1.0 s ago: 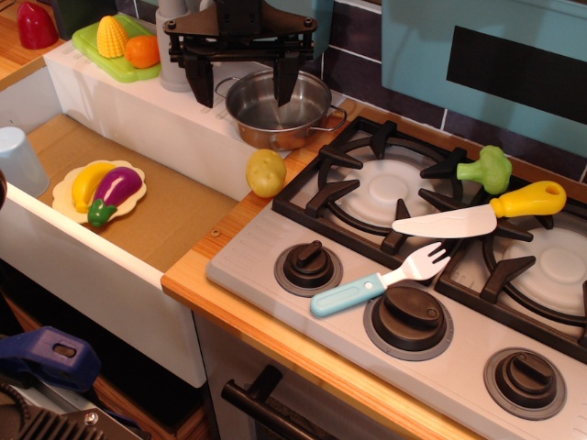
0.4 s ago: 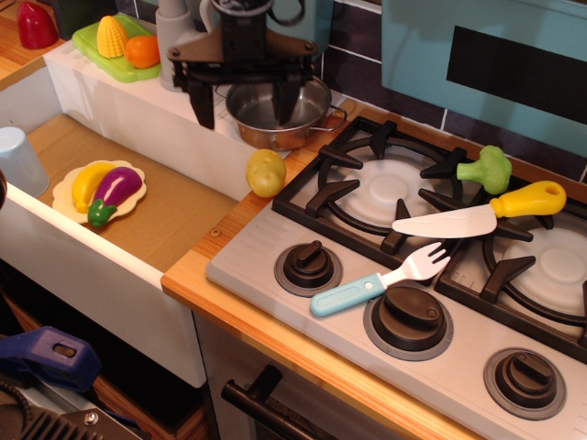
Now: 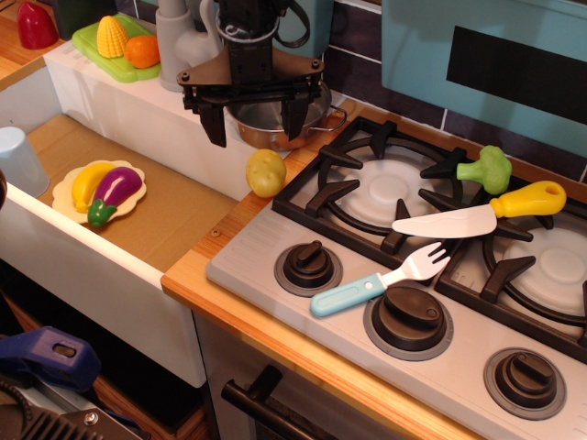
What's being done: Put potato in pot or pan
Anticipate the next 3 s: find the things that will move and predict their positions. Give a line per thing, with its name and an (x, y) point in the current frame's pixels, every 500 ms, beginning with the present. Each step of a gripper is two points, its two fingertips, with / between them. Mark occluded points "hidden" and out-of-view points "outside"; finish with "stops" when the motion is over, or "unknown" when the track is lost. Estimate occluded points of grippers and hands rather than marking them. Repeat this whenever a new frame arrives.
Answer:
yellow-green toy potato: (266, 173) (266, 173) (266, 173) (257, 175) (249, 176) (238, 112) (265, 82)
black robot gripper: (223, 147)/(291, 141) (225, 166)/(290, 156) (238, 176)/(301, 165) (230, 195)/(289, 183) (230, 203)/(278, 193) (217, 137)/(266, 134) (244, 104)/(290, 104)

